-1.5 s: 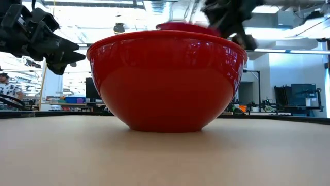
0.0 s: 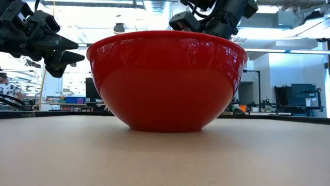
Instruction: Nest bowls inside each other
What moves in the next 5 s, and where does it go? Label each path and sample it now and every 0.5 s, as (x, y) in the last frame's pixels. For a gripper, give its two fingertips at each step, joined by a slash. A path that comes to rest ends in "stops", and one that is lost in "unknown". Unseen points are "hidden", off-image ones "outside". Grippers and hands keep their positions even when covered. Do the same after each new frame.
robot's left gripper: (83, 57)/(77, 49) (83, 58)/(77, 49) (83, 57)/(78, 49) (84, 57)/(80, 48) (86, 58)/(83, 51) stops
robot's right gripper: (176, 84)/(181, 88) (180, 70)/(186, 76) (196, 4)/(197, 13) (224, 4)/(221, 13) (250, 37)/(248, 40) (264, 57)/(264, 57) (256, 61)/(255, 62) stops

